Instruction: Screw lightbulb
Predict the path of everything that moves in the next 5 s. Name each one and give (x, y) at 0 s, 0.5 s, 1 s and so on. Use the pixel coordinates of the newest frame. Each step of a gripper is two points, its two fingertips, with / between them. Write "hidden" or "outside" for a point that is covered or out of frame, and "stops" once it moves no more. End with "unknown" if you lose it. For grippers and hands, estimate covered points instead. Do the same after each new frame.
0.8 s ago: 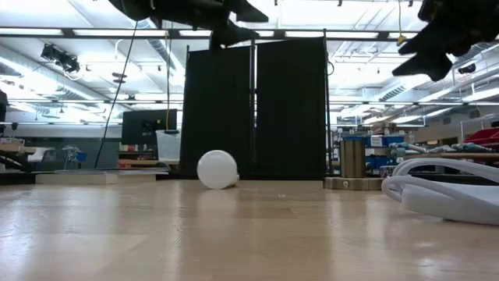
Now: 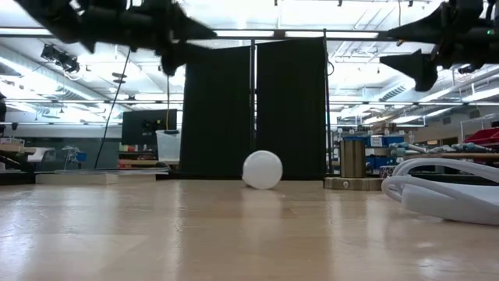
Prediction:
white lightbulb: (262, 170) (288, 171) (292, 171) (281, 171) (270, 170) (261, 170) (254, 170) (258, 170) (270, 171) (281, 171) (287, 171)
robot's left gripper: (216, 55)/(218, 38) (188, 75)/(188, 60) (164, 101)/(161, 89) (155, 76)/(150, 61) (139, 42)/(131, 23) (131, 34)/(122, 14) (141, 91)/(135, 78) (140, 96)/(134, 83) (141, 83)/(135, 69) stops
robot's right gripper: (386, 35)/(379, 59) (384, 46)/(377, 69) (384, 50)/(377, 72) (383, 64)/(377, 84) (384, 58)/(378, 79) (385, 71)/(379, 91) (396, 58)/(383, 82) (409, 49)/(389, 75) stops

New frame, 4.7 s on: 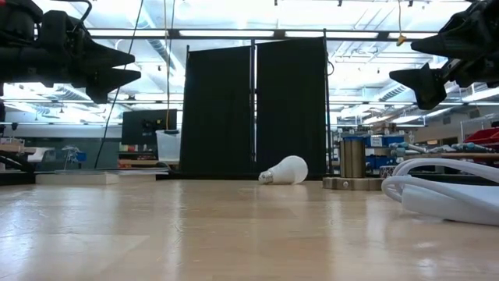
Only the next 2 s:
white lightbulb: (286, 171) (287, 171) (288, 171) (277, 171) (266, 170)

